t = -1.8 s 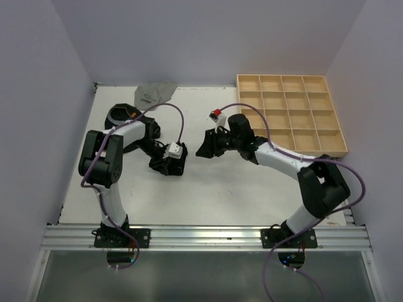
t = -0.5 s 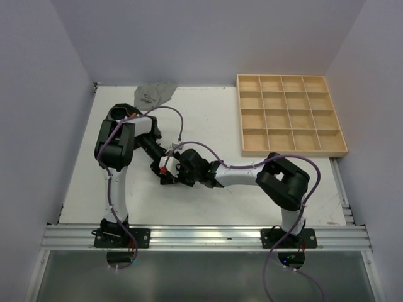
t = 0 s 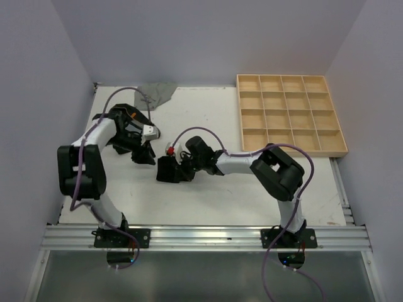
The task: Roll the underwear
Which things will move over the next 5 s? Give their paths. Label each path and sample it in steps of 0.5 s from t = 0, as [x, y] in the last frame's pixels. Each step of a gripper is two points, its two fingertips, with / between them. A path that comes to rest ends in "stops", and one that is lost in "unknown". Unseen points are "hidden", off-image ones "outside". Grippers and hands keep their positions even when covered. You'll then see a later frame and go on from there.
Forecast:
robot's left gripper: [156, 157]/[156, 163] [155, 170]/[155, 183] [159, 173]/[157, 184] [160, 174]/[160, 174] [168, 174]/[168, 174] [169, 180]/[169, 181] [169, 178]/[167, 180] [144, 141]/[146, 156] [150, 160]/[149, 181] [162, 172]/[159, 186] [167, 174]/[166, 177]
robot's right gripper: [175, 180]/[175, 179] [168, 181]/[168, 180] [168, 180]/[168, 180] [183, 174]/[188, 171] [182, 170]/[188, 160] [176, 182]/[180, 170] [173, 182]/[173, 180] [171, 180]/[172, 178] [170, 178]/[171, 178] [171, 179]/[172, 179] [174, 178]/[176, 178]

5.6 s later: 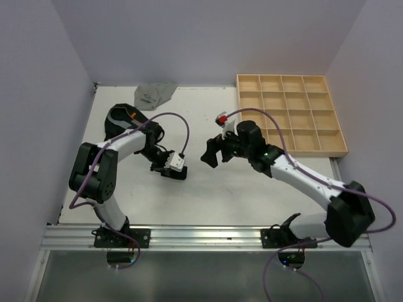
rolled black underwear: [174, 172] [174, 172] [174, 172] [174, 172] [176, 174] [212, 153] [271, 133] [313, 137] [325, 143] [327, 141] [328, 140]
robot's left gripper: [171, 173]/[170, 176] [175, 177]/[174, 179] [175, 186]/[174, 187] [173, 190]/[172, 191] [173, 189]/[171, 192] [155, 128]/[155, 146] [157, 120]/[164, 140] [160, 124]/[167, 142] [162, 129]/[168, 145] stops
robot's right gripper: [201, 158]/[215, 147] [188, 187]/[196, 172] [180, 192]/[184, 175] [175, 199]/[177, 183] [175, 195]/[176, 189] [206, 174]/[210, 169] [271, 132]/[277, 132] [314, 131]/[320, 133] [330, 144]/[336, 147] [326, 141]/[331, 144] [323, 143]/[328, 146]

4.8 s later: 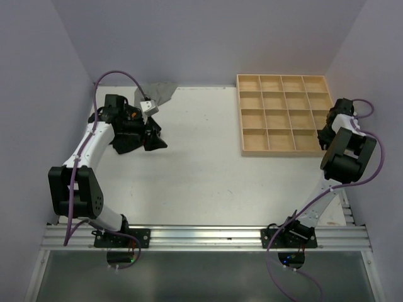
black underwear with grey waistband and orange tag: [129, 128] [129, 128] [129, 128] [129, 128] [129, 128] [129, 129] [144, 143] [167, 163] stops
robot's left gripper: [162, 129]/[167, 145] [161, 130]/[167, 145] [159, 126]/[165, 142] [159, 125]/[165, 142] [148, 118]/[160, 134] [134, 114]/[147, 122] [139, 140]/[145, 145] [174, 161]/[177, 170] [148, 123]/[157, 132] [148, 122]/[154, 132] [150, 128]/[154, 138]
robot's right gripper: [323, 143]/[328, 146] [323, 143]/[329, 146] [323, 142]/[329, 145] [323, 140]/[335, 146] [321, 124]/[335, 131] [260, 110]/[279, 112] [231, 147]/[247, 146] [228, 148]/[238, 147] [207, 163]/[222, 163] [194, 168]/[208, 168] [197, 167]/[204, 167]

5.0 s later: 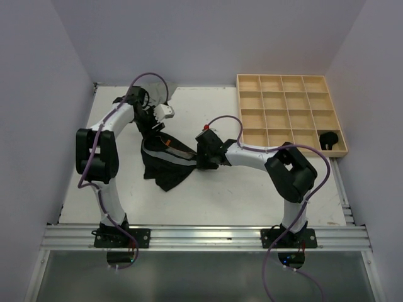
black underwear with grey waistband and orange tag: [167, 160] [167, 159] [163, 151] [163, 150] [162, 151] [161, 151] [161, 151] [163, 147] [170, 135] [170, 114] [167, 117]
robot's left gripper: [150, 128]/[154, 138] [153, 130]/[153, 131] [148, 114]/[148, 114] [148, 116]/[148, 116] [149, 119]/[149, 119] [148, 119]/[148, 119] [147, 120]/[147, 120] [146, 120]/[146, 120] [132, 103]/[132, 103] [130, 86]/[130, 86] [132, 95]/[132, 95]
robot's right gripper: [197, 167]/[204, 167] [205, 166]/[205, 166] [200, 148]/[205, 148] [192, 151]/[199, 153] [187, 152]/[192, 154] [186, 149]/[191, 152] [186, 146]/[191, 149] [191, 147]/[191, 147] [205, 117]/[205, 117] [206, 88]/[206, 88] [205, 101]/[205, 101]

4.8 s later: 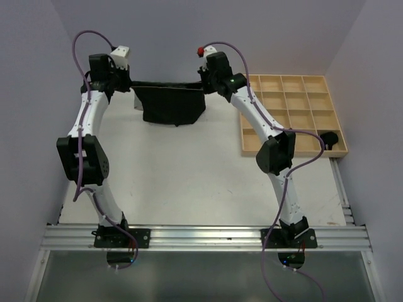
black underwear with grey waistband and orange tag: [170, 103] [163, 134] [169, 172] [169, 173] [169, 173] [169, 162] [172, 148] stops
robot's left gripper: [131, 83]/[131, 83] [129, 126]/[131, 128] [120, 147]/[128, 159] [141, 143]/[146, 150] [139, 145]/[144, 152] [143, 157]/[145, 159] [141, 127]/[148, 133] [135, 141]/[138, 152] [138, 148]/[140, 159] [142, 163]/[141, 175] [145, 158]/[144, 168]
robot's right gripper: [205, 86]/[205, 86] [194, 130]/[194, 130] [194, 201]/[197, 188] [211, 183]/[216, 181] [198, 189]/[206, 191] [195, 177]/[195, 177] [201, 151]/[207, 152] [200, 181]/[208, 179] [204, 175]/[212, 172] [195, 174]/[203, 169] [199, 173]/[205, 168]

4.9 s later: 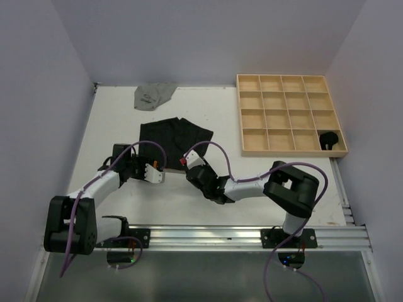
black underwear with grey waistband and orange tag: [173, 145] [173, 145] [171, 146] [169, 147] [169, 150] [169, 150] [168, 150] [167, 151] [167, 151] [168, 150] [173, 130]
robot's left gripper: [145, 159]/[144, 168] [146, 156]/[146, 161] [136, 161]/[136, 161] [131, 160]/[134, 168] [133, 150]/[137, 157] [126, 157]/[132, 160] [133, 165]/[138, 166] [129, 167]/[131, 167] [128, 168]/[130, 168] [130, 161]/[130, 161] [130, 136]/[130, 136]
robot's right gripper: [199, 172]/[205, 167] [198, 170]/[204, 166] [199, 170]/[204, 165] [197, 175]/[202, 167] [201, 169]/[205, 165] [201, 169]/[208, 170] [196, 171]/[202, 173] [194, 173]/[200, 175] [190, 175]/[195, 177] [205, 167]/[205, 167] [208, 134]/[208, 134]

